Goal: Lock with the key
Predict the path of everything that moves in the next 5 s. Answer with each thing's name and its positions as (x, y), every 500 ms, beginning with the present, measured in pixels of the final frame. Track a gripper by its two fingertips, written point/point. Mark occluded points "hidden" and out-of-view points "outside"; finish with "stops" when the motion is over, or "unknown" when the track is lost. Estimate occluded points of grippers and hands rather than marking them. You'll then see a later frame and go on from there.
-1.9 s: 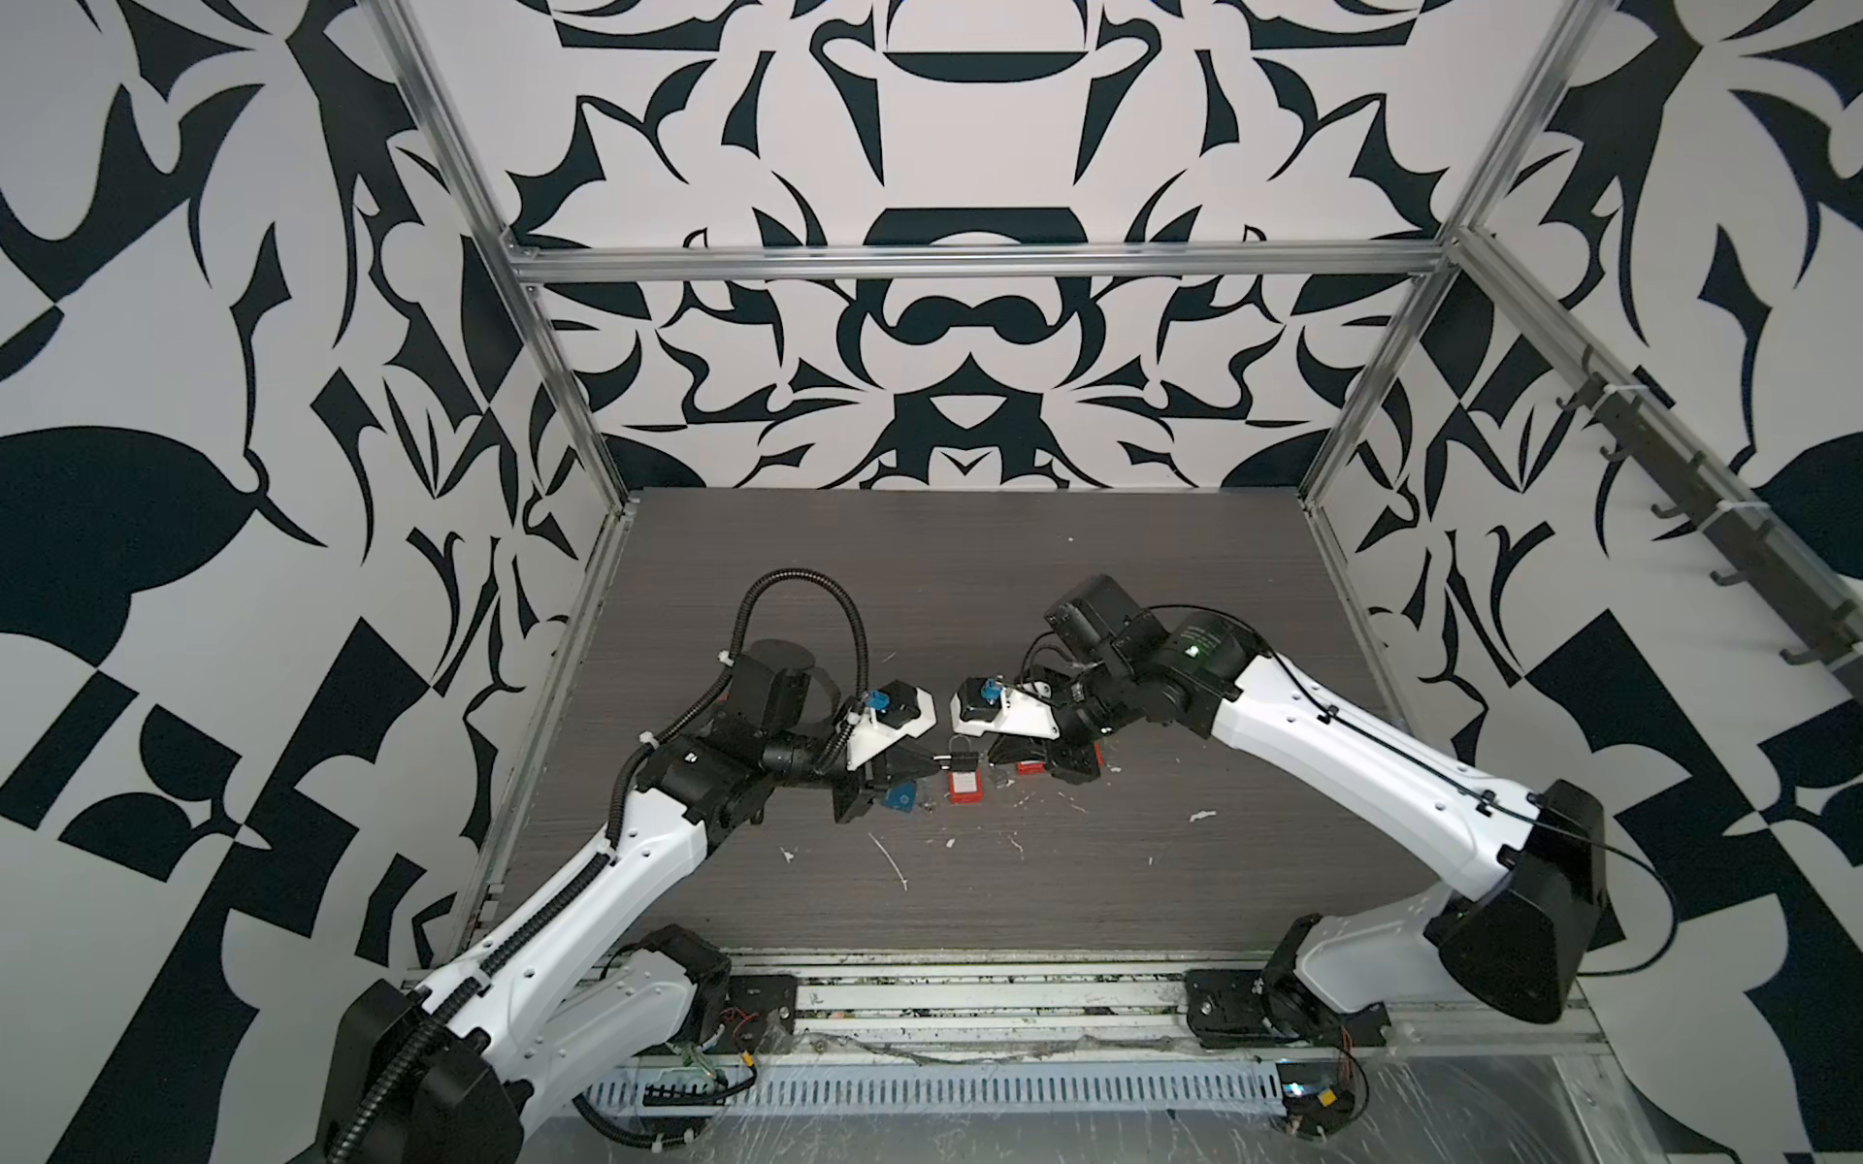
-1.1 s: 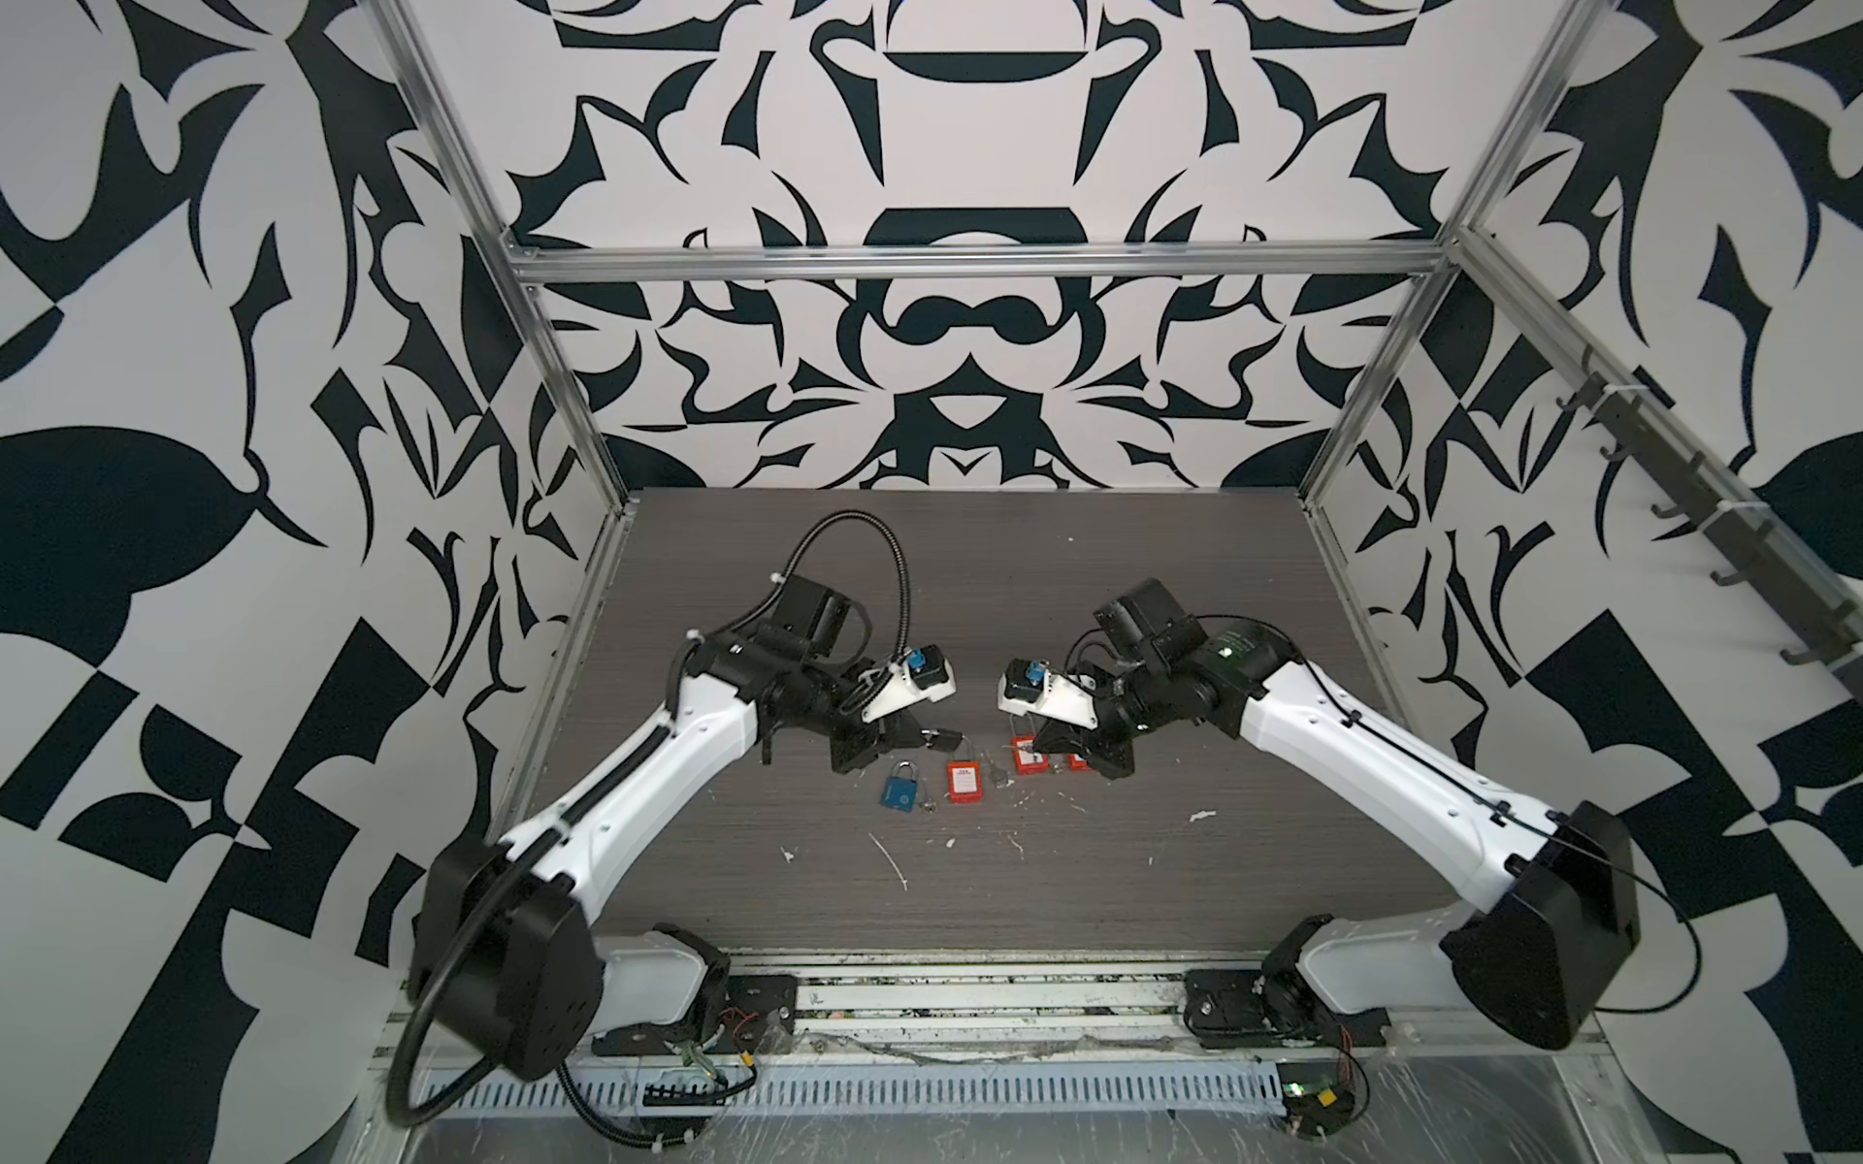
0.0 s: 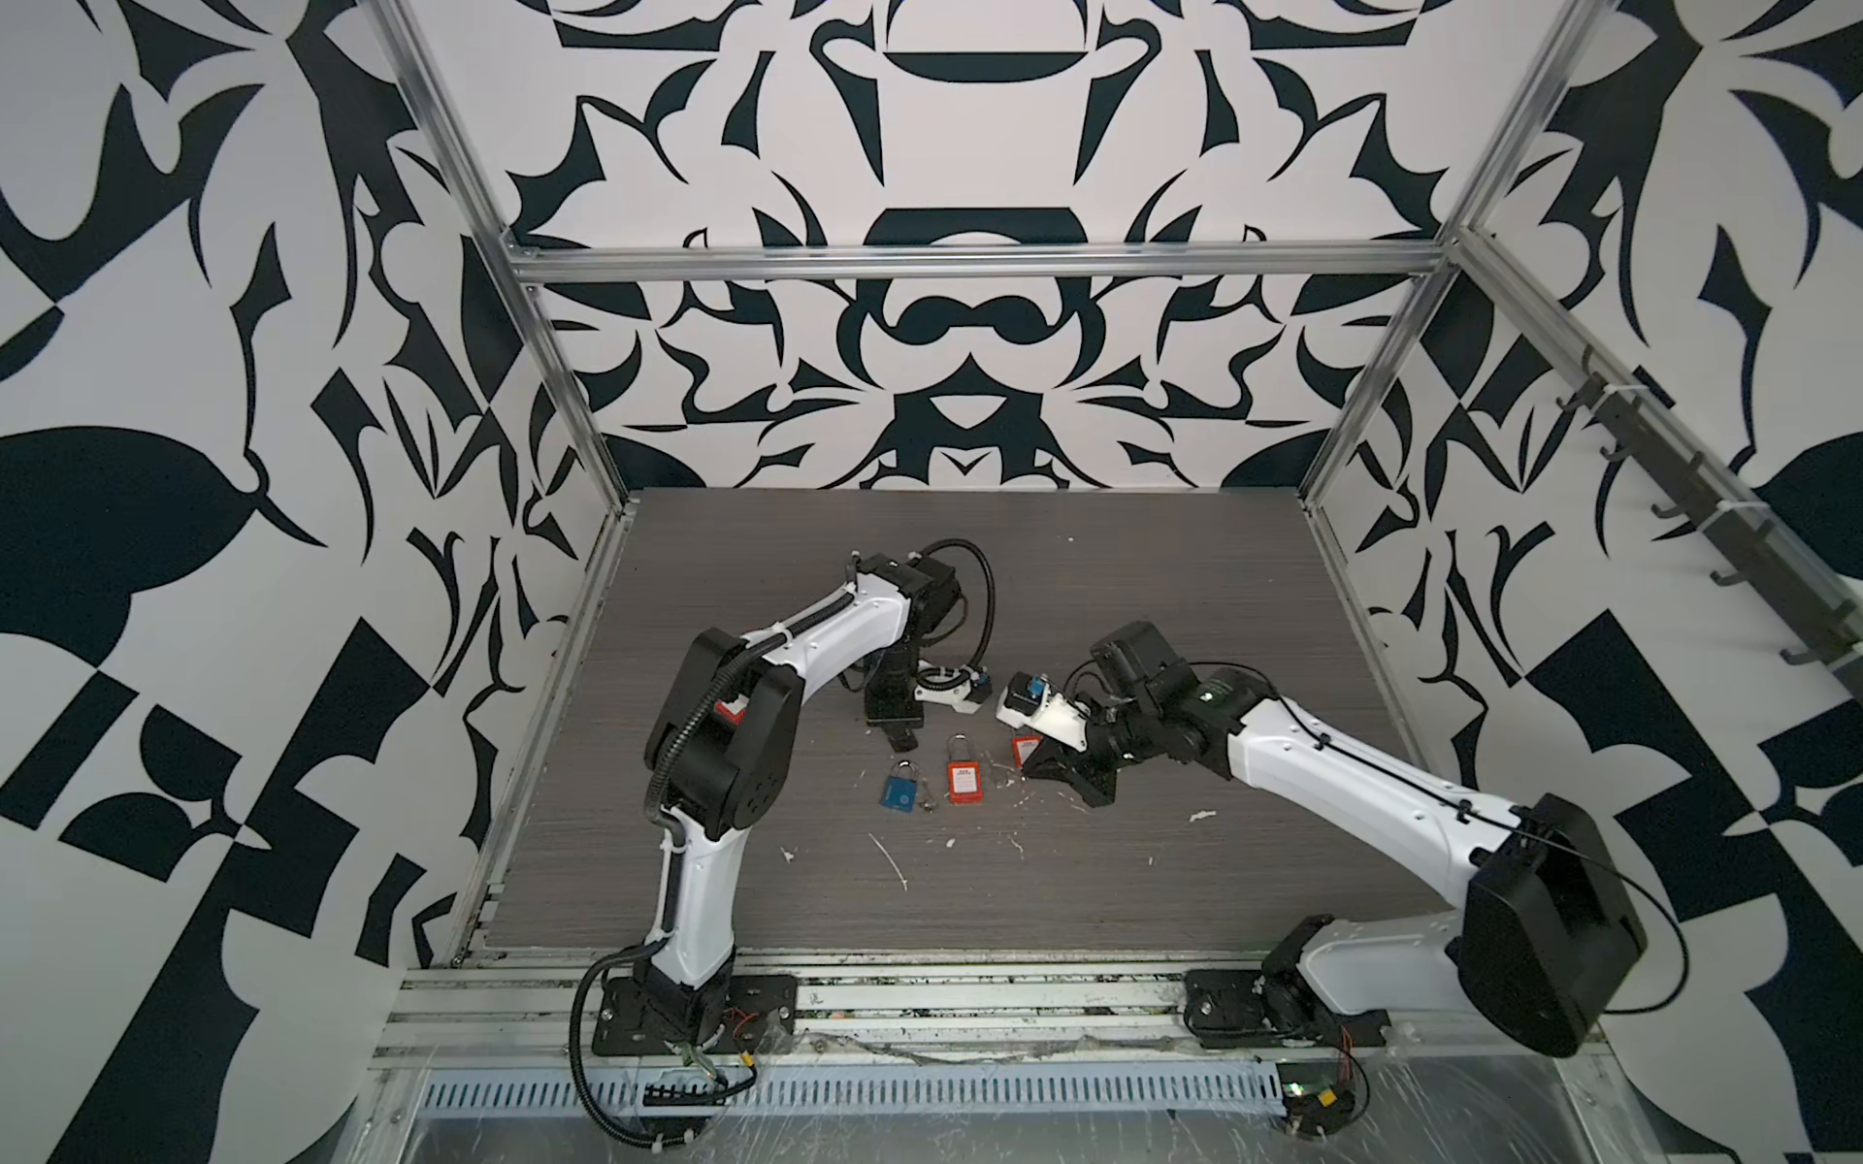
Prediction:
robot's left gripper: (892, 728)/(892, 731) (895, 709)/(896, 722) (876, 646)/(887, 669) (815, 599)/(842, 610) (766, 626)/(809, 629) (740, 664)/(805, 665) (721, 664)/(789, 661) (731, 703)/(797, 689) (770, 713)/(824, 678) (753, 690)/(813, 656) (749, 715)/(807, 681)
robot's right gripper: (1025, 772)/(1025, 771) (1017, 779)/(1017, 778) (989, 753)/(989, 753) (936, 740)/(936, 740) (926, 733)/(935, 733) (923, 719)/(955, 717) (959, 717)/(995, 710) (967, 701)/(1006, 691) (960, 671)/(1025, 651) (908, 650)/(970, 624) (866, 674)/(928, 645)

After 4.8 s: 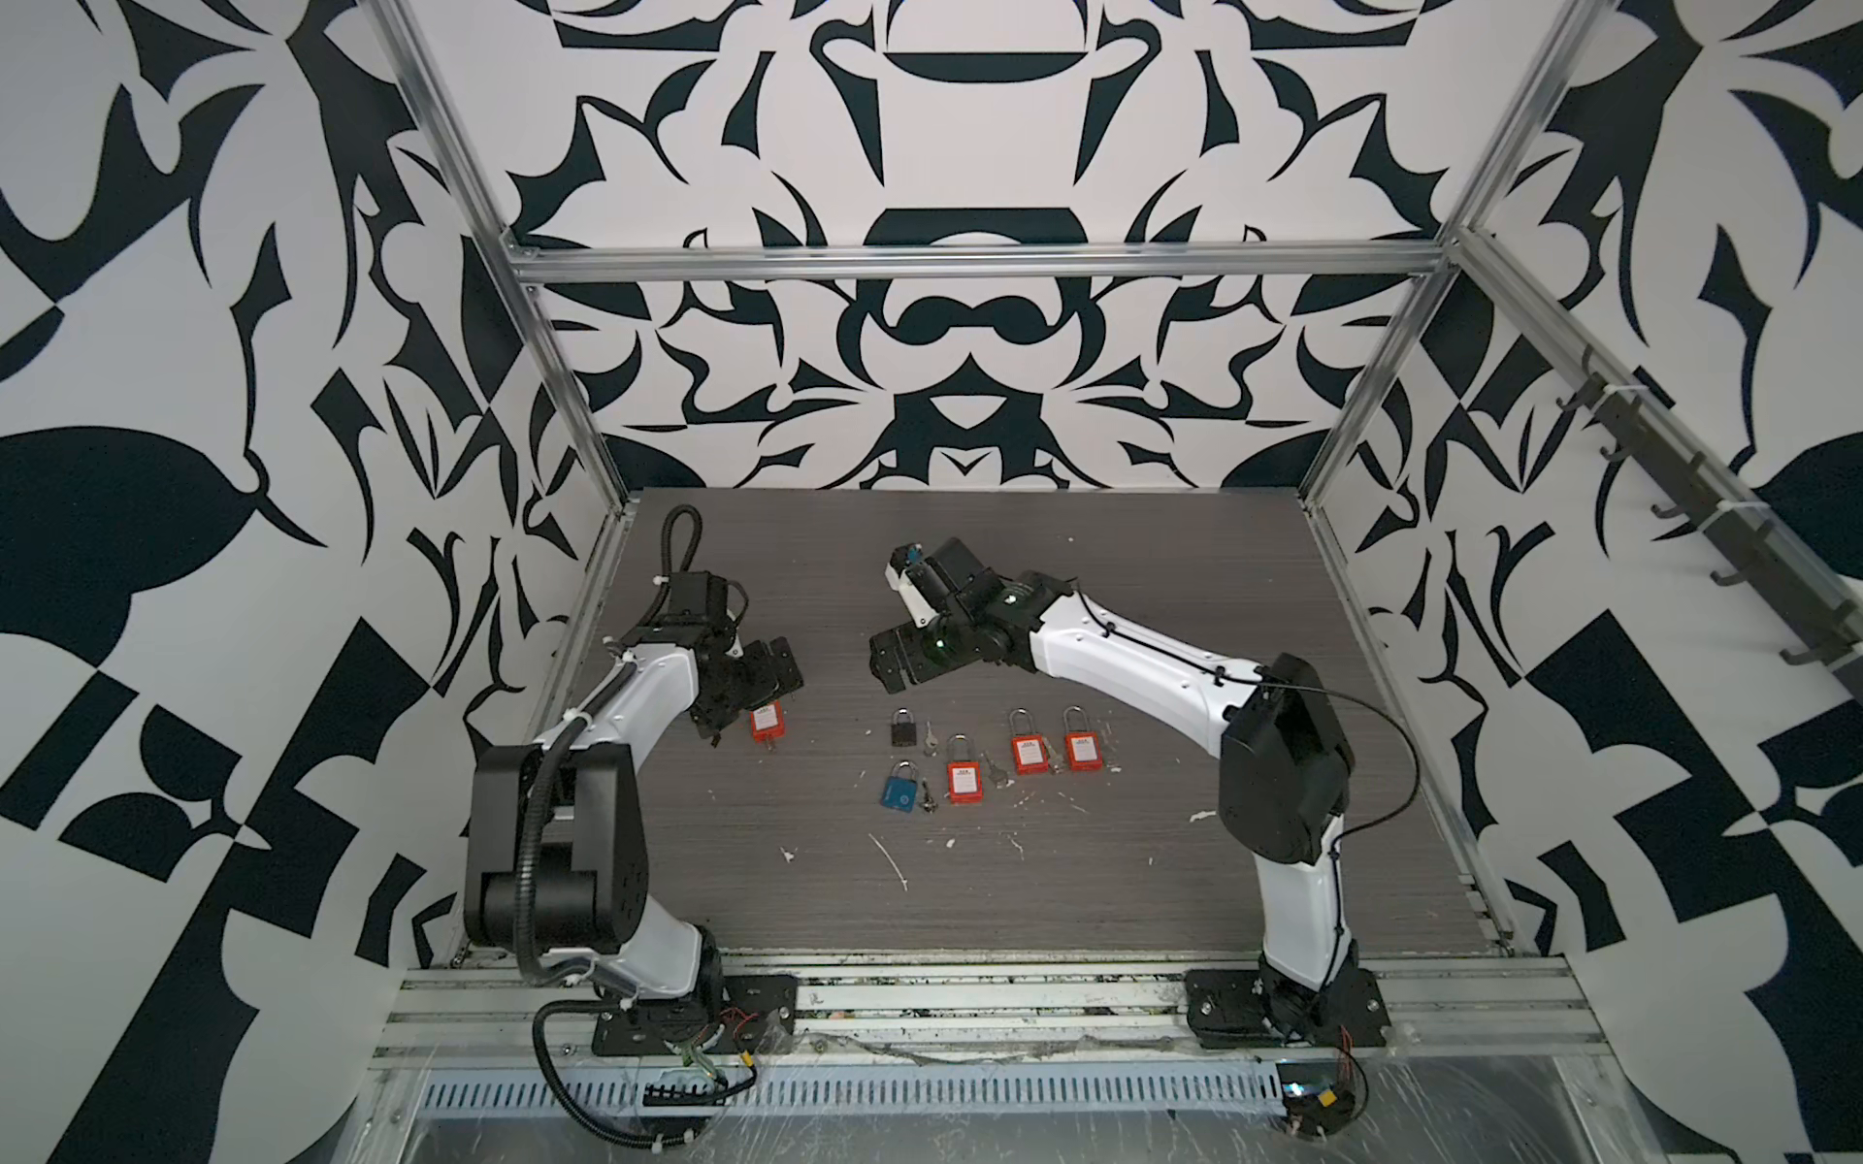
red padlock with long shackle: (766, 722) (770, 724) (775, 726) (787, 724) (806, 713) (804, 704) (804, 704) (804, 704) (811, 712) (820, 721) (825, 726)
robot's left gripper: (738, 711)/(800, 678) (774, 707)/(827, 671) (742, 698)/(801, 661) (755, 732)/(810, 694) (800, 721)/(851, 683) (668, 685)/(719, 635) (668, 693)/(720, 644) (668, 699)/(722, 652) stops
robot's right gripper: (876, 665)/(939, 640) (864, 675)/(925, 641) (856, 664)/(916, 630) (854, 688)/(905, 657) (856, 679)/(894, 647) (818, 687)/(855, 639) (801, 729)/(835, 682) (803, 726)/(822, 697) (810, 706)/(823, 681) (829, 726)/(838, 700) (838, 755)/(853, 713)

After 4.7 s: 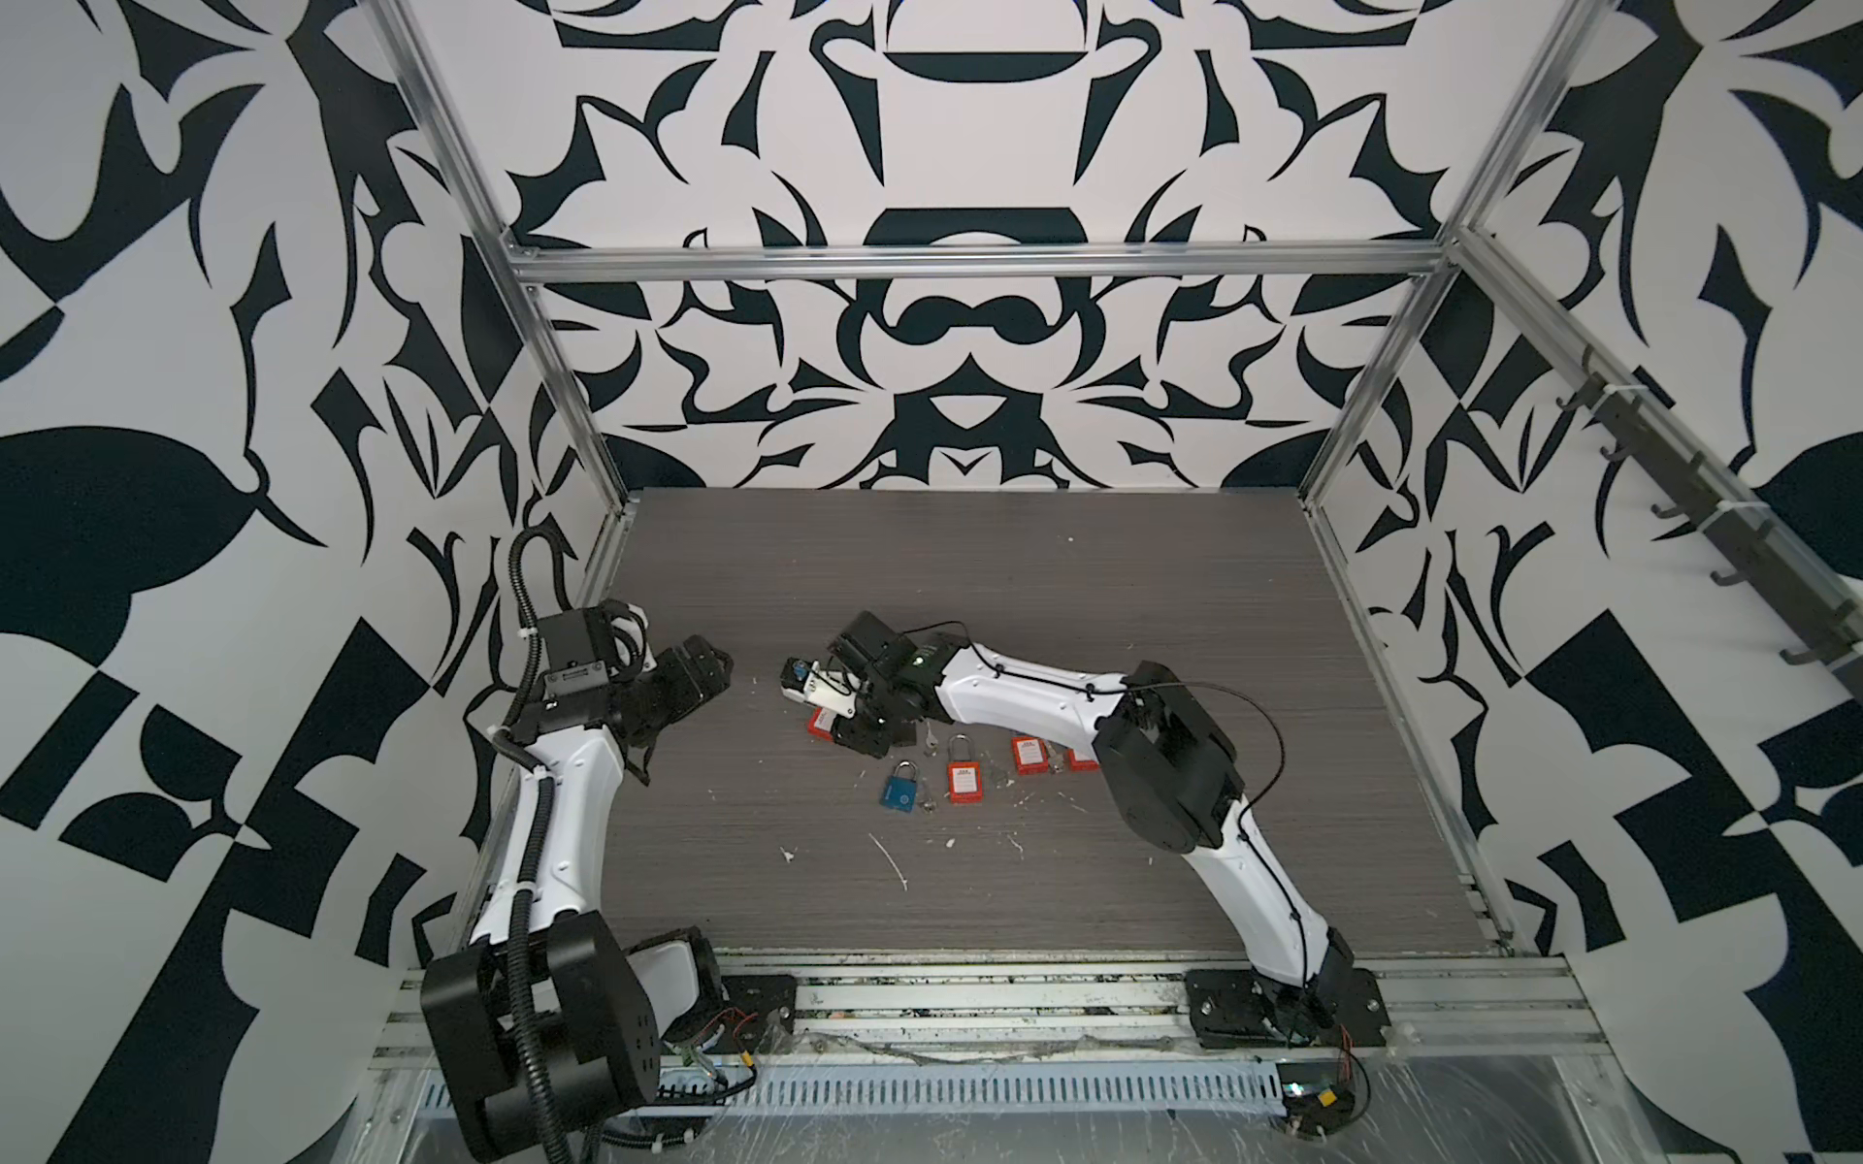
red padlock with long shackle: (824, 725) (827, 727) (877, 709) (928, 690) (978, 716) (982, 723) (984, 726) (987, 727) (987, 736) (998, 745) (1013, 760)
robot's left gripper: (675, 699)/(729, 661) (677, 703)/(730, 665) (683, 697)/(734, 662) (801, 663)/(838, 674) (890, 682)/(906, 727) (918, 703)/(925, 737) (927, 725)/(928, 729) (929, 732)/(929, 736) (933, 743)/(934, 747) (951, 750)/(952, 754) (966, 762)/(967, 766)
robot's right gripper: (837, 739)/(845, 715) (826, 755)/(845, 708) (837, 741)/(846, 716) (916, 658)/(919, 630) (984, 735)/(981, 704) (989, 745)/(985, 713) (990, 759)/(981, 709) (1005, 772)/(994, 708) (997, 752)/(993, 730) (1008, 759)/(1005, 743) (1023, 773)/(1020, 757)

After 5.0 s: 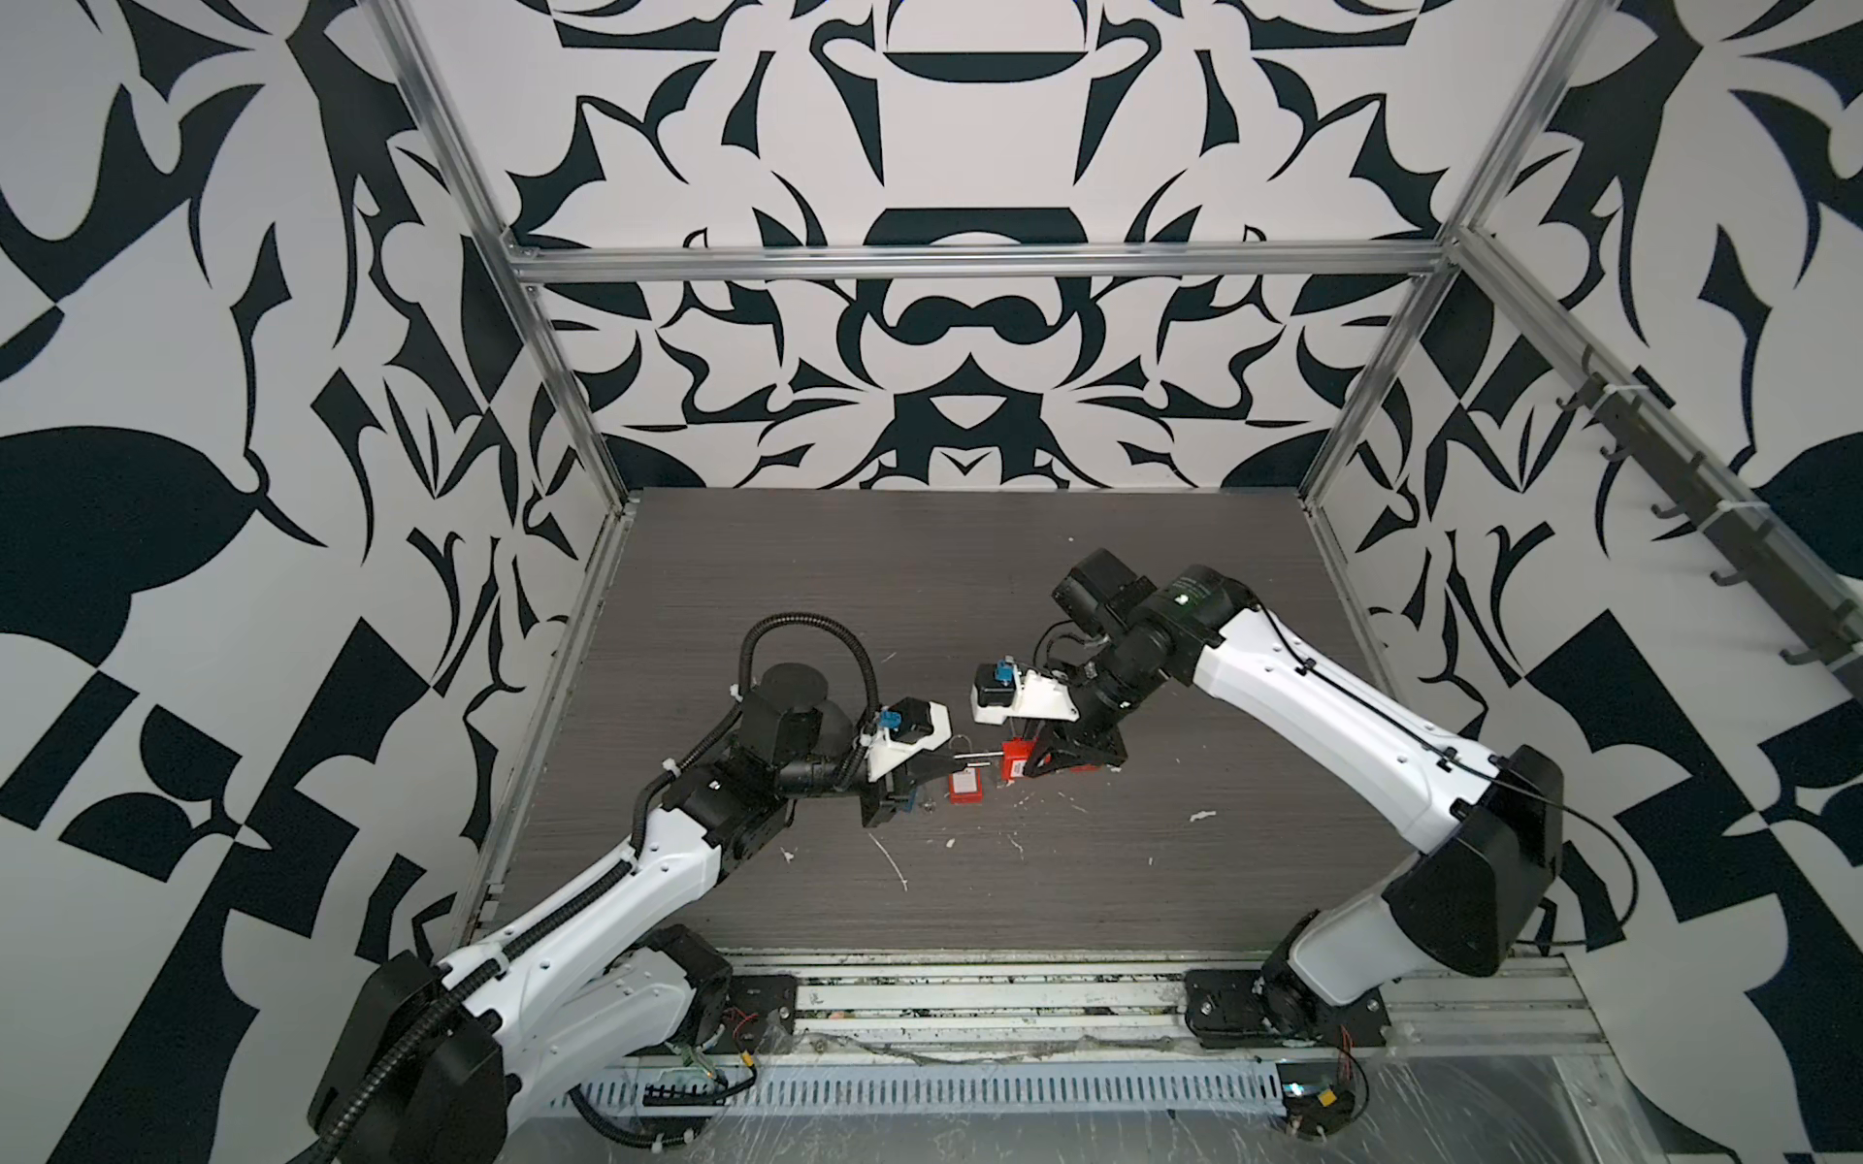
red padlock with long shackle: (1013, 760) (1004, 760) (1001, 757) (1004, 748) (1008, 731) (1014, 725) (1017, 722) (1022, 723) (1028, 732) stops
robot's left gripper: (966, 762)/(967, 766) (968, 767)/(969, 771) (969, 765)/(970, 769) (971, 752)/(972, 756) (965, 722)/(966, 725) (969, 730)/(969, 734) (971, 723)/(971, 727) (980, 724)/(980, 727) (982, 732)/(982, 736) stops
robot's right gripper: (1023, 773)/(1020, 757) (1012, 773)/(1009, 756) (1003, 775)/(1001, 758) (993, 771)/(990, 736) (1045, 753)/(1042, 697) (1053, 749)/(1052, 705) (1047, 737)/(1049, 698) (1081, 761)/(1080, 721) (1055, 744)/(1054, 732) (1072, 755)/(1071, 735) (1065, 759)/(1063, 737)

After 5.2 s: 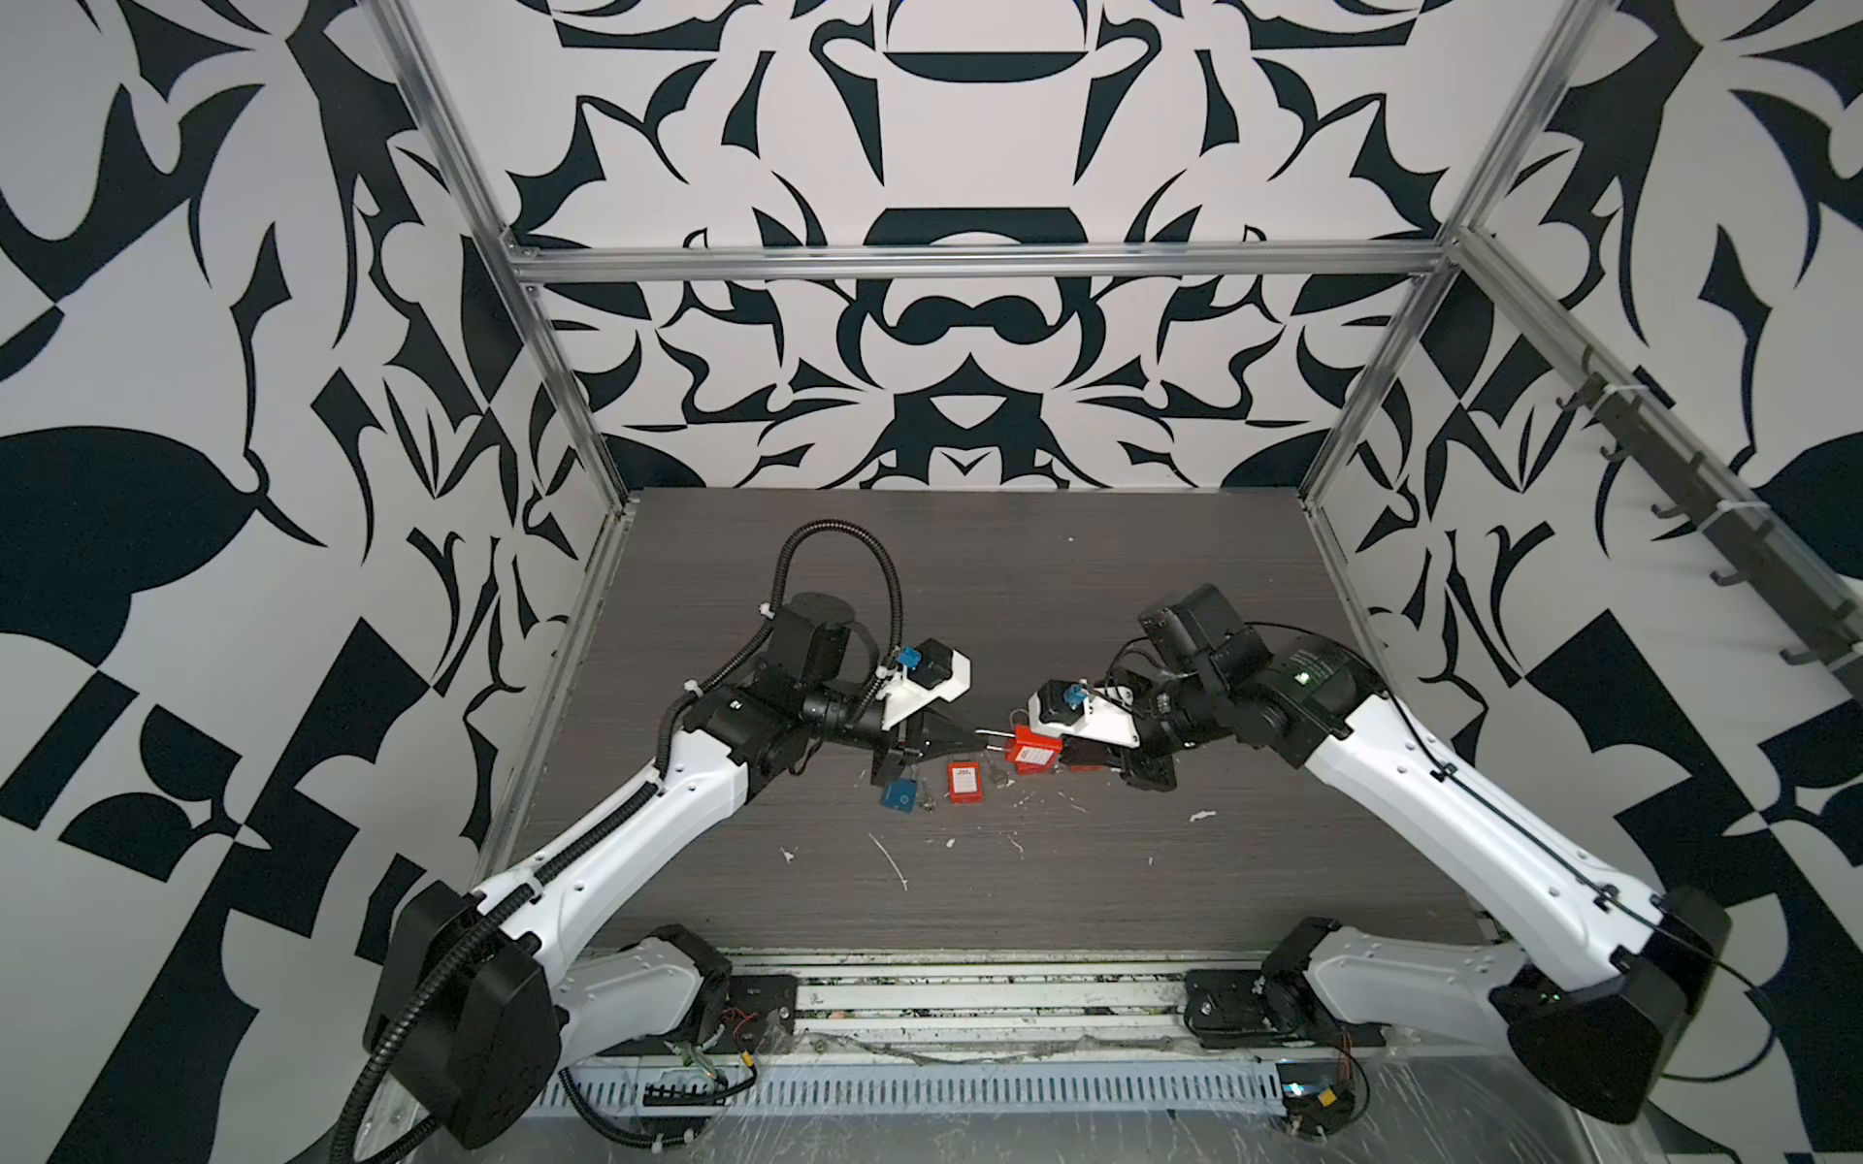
red padlock with long shackle: (1030, 748) (1012, 733) (996, 703) (980, 675) (963, 701) (949, 721) (958, 710) stops
robot's left gripper: (986, 740)/(986, 744) (966, 724)/(966, 727) (947, 704)/(947, 708) (951, 653)/(951, 656) (939, 684)/(938, 686) (936, 700)/(936, 702) (941, 678)/(941, 697) (941, 619)/(949, 642) (864, 600)/(892, 622) (815, 627)/(859, 649) (735, 682)/(807, 692)
robot's right gripper: (1063, 760)/(1062, 748) (1053, 746)/(1053, 744) (1082, 767)/(1081, 766) (1081, 744)/(1082, 743) (1058, 738)/(1058, 737) (1048, 741)/(1048, 740) (1034, 747)/(1034, 746) (1018, 734)/(1019, 734) (990, 698)/(991, 698) (970, 695)/(1009, 694) (1123, 647)/(1198, 634)

